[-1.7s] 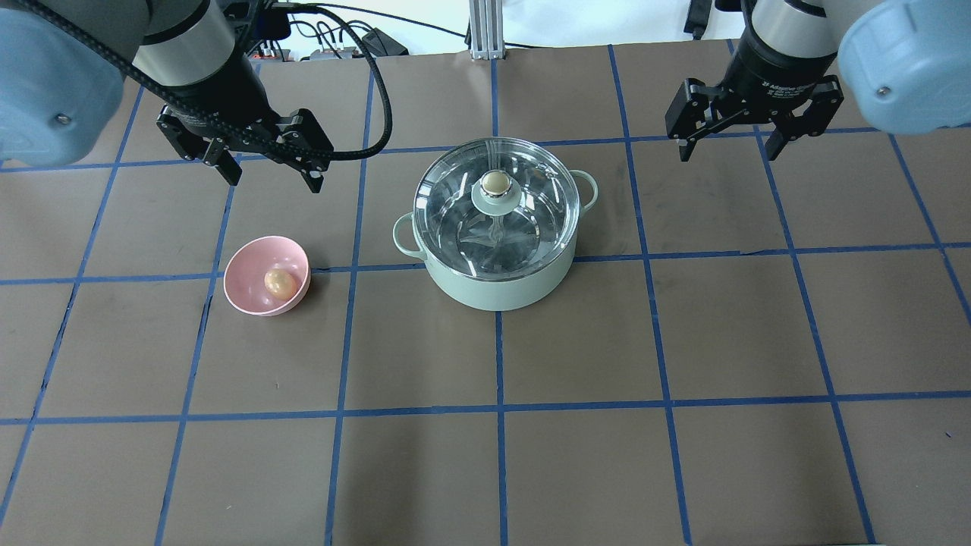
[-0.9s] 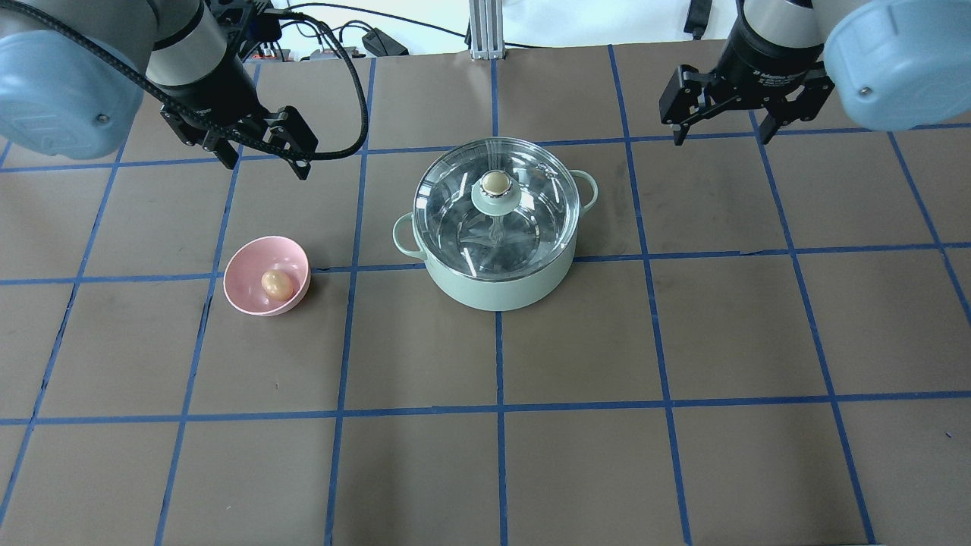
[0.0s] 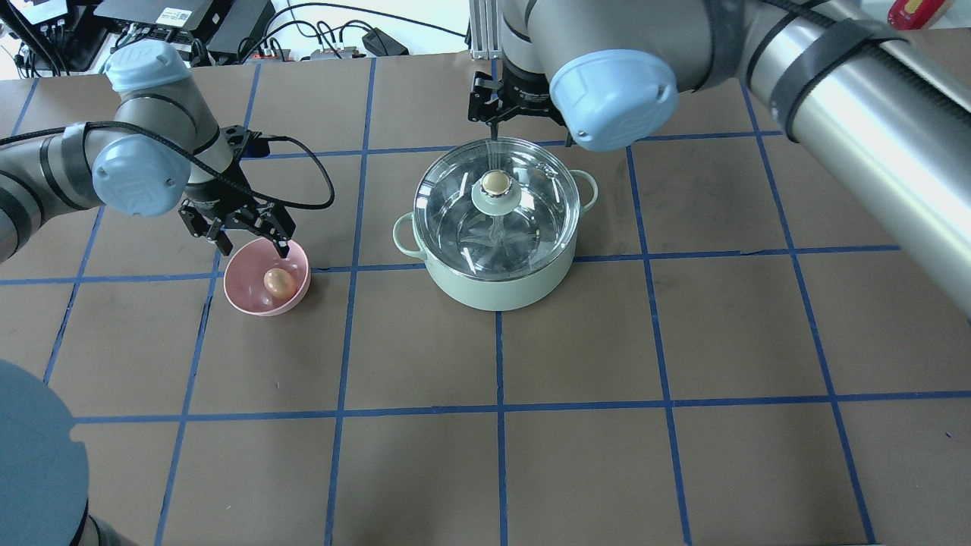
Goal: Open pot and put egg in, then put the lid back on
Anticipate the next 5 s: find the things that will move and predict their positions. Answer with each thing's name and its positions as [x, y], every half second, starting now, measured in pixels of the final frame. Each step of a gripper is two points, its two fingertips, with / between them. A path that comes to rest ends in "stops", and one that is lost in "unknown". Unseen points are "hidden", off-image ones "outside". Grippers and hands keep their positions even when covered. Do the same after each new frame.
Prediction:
glass pot lid with knob: [496, 208] [496, 208] [496, 208] [496, 208] [495, 209] [500, 201] [584, 176] [709, 153] [746, 149] [761, 150] [771, 151]
brown egg: [279, 282] [278, 283] [277, 283] [276, 284] [276, 284] [278, 284] [275, 286] [270, 278] [323, 245] [390, 207] [449, 190]
robot's left gripper: [234, 249]/[286, 251] [229, 275]/[281, 273] [236, 278]/[288, 273] [242, 273]/[293, 269] [246, 275]/[297, 272] [252, 282]/[300, 279] [261, 285]/[294, 283] [263, 280]/[290, 278] [256, 235]/[286, 234] [330, 179]/[363, 175] [445, 187]/[477, 181]
robot's right gripper: [500, 132]/[567, 140] [461, 155]/[523, 162] [462, 172]/[523, 178] [469, 179]/[514, 183] [476, 182]/[508, 185] [480, 169]/[514, 172] [551, 140]/[589, 142] [693, 118]/[735, 116] [751, 115]/[791, 111] stops

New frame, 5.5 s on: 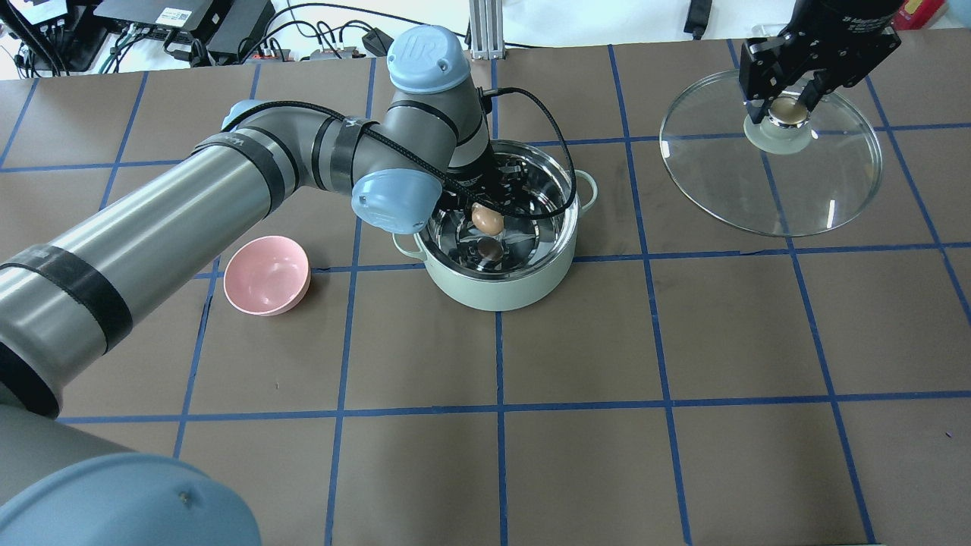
glass pot lid with knob: [771, 152] [771, 152] [771, 152] [764, 153] [721, 158] [625, 167] [543, 183] [505, 198] [494, 204] stops
brown egg: [487, 217] [487, 232] [487, 231] stops
robot's left gripper: [471, 213]/[500, 207] [472, 231]/[501, 225] [465, 221]/[508, 213] [435, 203]/[499, 195] [372, 214]/[448, 211] [281, 183]/[356, 178] [212, 169]/[288, 170] [221, 168]/[296, 168] stops
robot's right gripper: [752, 121]/[792, 117] [751, 121]/[792, 117] [752, 122]/[792, 117] [750, 122]/[791, 117] [712, 124]/[753, 122] [611, 129]/[651, 131] [525, 148]/[561, 152] [482, 167]/[517, 172] [473, 176]/[507, 180] stops

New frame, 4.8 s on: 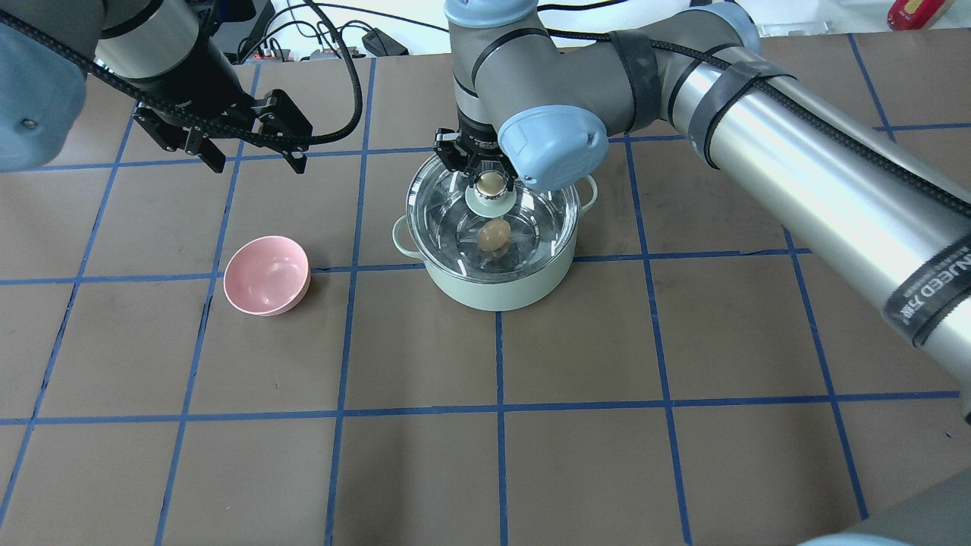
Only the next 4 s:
robot's right gripper: [472, 181]/[504, 185] [471, 183]/[504, 186] [472, 183]/[504, 186] [475, 182]/[507, 184] [477, 180]/[509, 183] [476, 179]/[508, 182] [470, 177]/[515, 179] [464, 174]/[528, 180] [524, 148]/[592, 153]

